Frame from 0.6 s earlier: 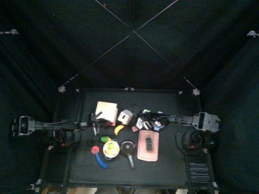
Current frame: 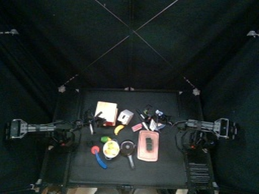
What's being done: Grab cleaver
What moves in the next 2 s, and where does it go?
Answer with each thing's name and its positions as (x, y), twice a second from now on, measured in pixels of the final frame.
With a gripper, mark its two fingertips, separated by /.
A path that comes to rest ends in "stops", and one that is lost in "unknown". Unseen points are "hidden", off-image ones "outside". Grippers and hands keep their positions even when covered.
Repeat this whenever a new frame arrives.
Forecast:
robot's left gripper: (106, 119)/(107, 124) (99, 114)/(102, 122) (96, 112)/(100, 120) (99, 111)/(102, 119) (98, 111)/(102, 117)

